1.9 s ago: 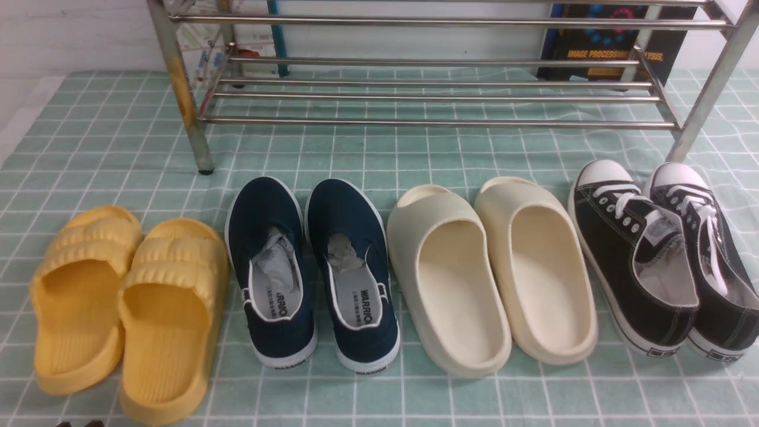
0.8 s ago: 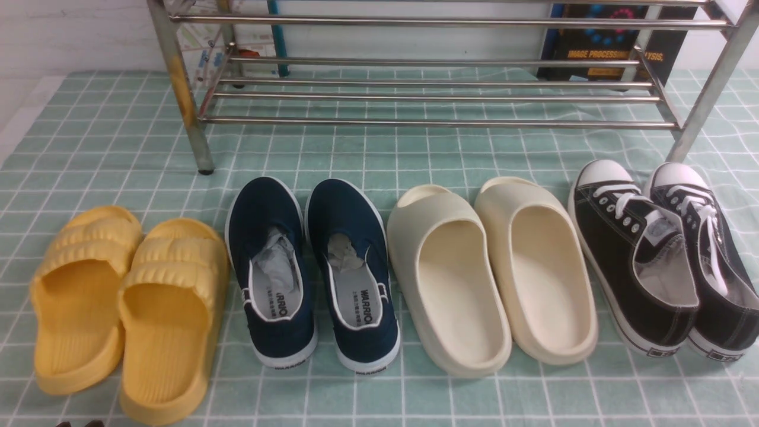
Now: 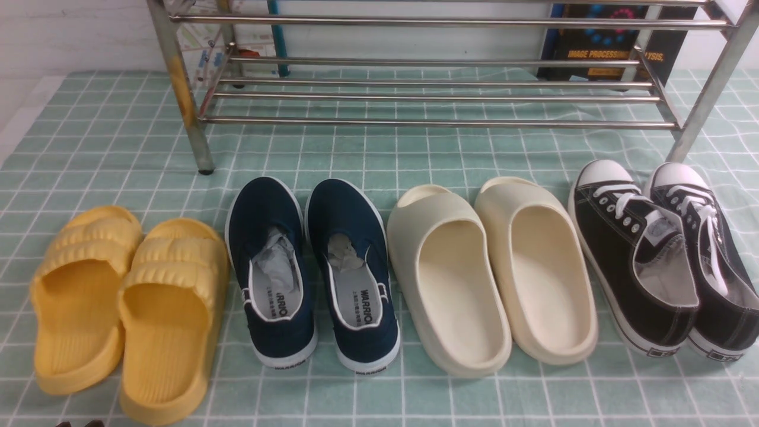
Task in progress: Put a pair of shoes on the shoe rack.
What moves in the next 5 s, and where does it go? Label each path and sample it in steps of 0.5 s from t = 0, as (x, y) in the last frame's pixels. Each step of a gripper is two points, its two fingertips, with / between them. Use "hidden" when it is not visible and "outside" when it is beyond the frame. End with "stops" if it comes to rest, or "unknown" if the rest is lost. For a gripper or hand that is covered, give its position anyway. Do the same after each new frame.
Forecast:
black lace-up canvas sneaker: (633, 257) (633, 257) (633, 257) (633, 257) (634, 257) (638, 255) (639, 209) (583, 130) (558, 96) (553, 91) (553, 91)
robot's right gripper: outside outside outside (692, 226)/(698, 225) (622, 279)/(665, 274) (620, 282)/(622, 282) (624, 239)/(626, 239) (565, 142)/(567, 141) (543, 103)/(544, 103) (523, 94)/(545, 88) (565, 48)/(613, 39)

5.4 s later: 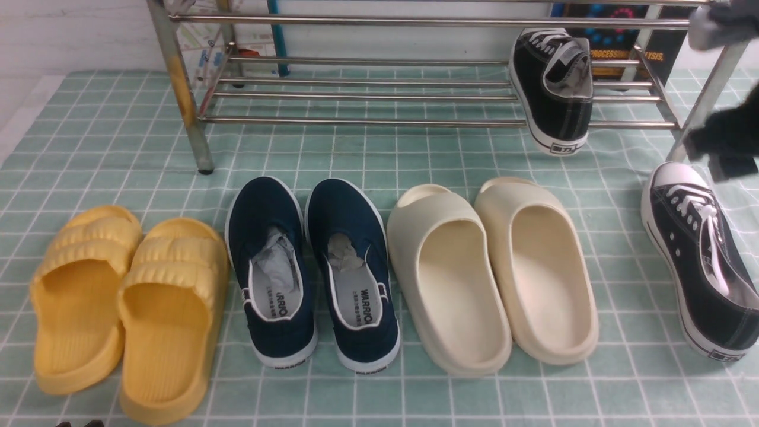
black lace-up canvas sneaker: (703, 261) (703, 261) (702, 261) (678, 183) (653, 116) (626, 95) stops
robot's right gripper: (707, 177)/outside (692, 284)/(737, 284) (679, 278)/(697, 277) (686, 188)/(689, 187) (628, 109)/(631, 108) (605, 98)/(609, 97) (597, 100)/(636, 91) (658, 51)/(658, 51) (755, 180)/(755, 180) outside outside

